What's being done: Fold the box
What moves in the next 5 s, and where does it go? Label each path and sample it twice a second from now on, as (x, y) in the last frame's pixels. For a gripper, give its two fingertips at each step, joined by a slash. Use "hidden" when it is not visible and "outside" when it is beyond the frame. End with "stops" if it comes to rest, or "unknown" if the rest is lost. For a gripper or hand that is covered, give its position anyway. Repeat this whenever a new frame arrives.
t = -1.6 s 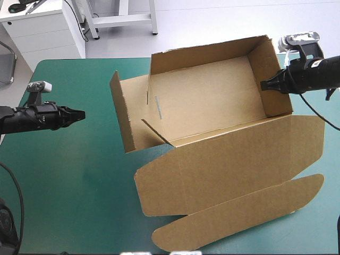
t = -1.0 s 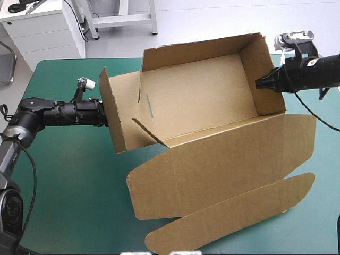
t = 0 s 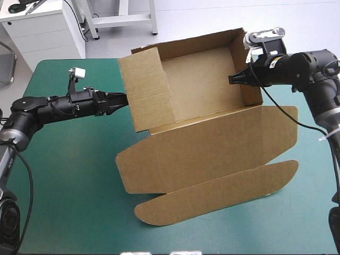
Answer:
brown cardboard box: (205, 127) (205, 127) (205, 127) (203, 129) (200, 130) (197, 132) (196, 156) (187, 170) (183, 173) stops
left gripper: (133, 97)/(133, 100) (140, 95)/(140, 98) (146, 93)/(146, 96) (147, 91)/(148, 94) (144, 90)/(146, 92) (141, 89)/(143, 90) (142, 108)/(145, 109) (139, 119)/(141, 119) (131, 121)/(146, 125) (125, 119)/(149, 127) (112, 113)/(133, 122)
right gripper: (243, 80)/(246, 79) (239, 80)/(242, 79) (236, 79)/(239, 78) (235, 79)/(238, 78) (235, 80)/(238, 79) (236, 81)/(239, 81) (231, 99)/(234, 98) (224, 112)/(227, 112) (211, 123)/(228, 119) (204, 127)/(231, 121) (209, 116)/(236, 110)

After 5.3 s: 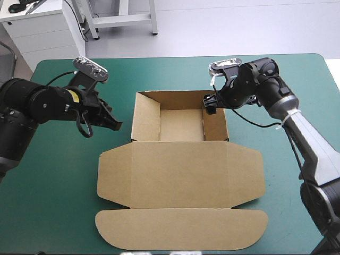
brown cardboard box: (181, 174) (181, 174) (194, 164) (214, 148) (246, 136) (284, 134) (300, 137) (302, 141) stops
left gripper: (97, 117)/(116, 127) (74, 176)/(93, 189) (64, 200)/(82, 215) (61, 201)/(79, 218) (59, 201)/(77, 218) (58, 201)/(76, 218) (58, 200)/(76, 217) (59, 197)/(77, 214) (61, 196)/(79, 213) (68, 198)/(86, 214) (73, 199)/(91, 216)
right gripper: (211, 113)/(237, 107) (209, 118)/(235, 113) (222, 110)/(242, 106) (247, 92)/(255, 91) (287, 81)/(291, 82) outside outside outside (333, 82)/(337, 86) (297, 127)/(309, 124) (271, 177)/(289, 166)

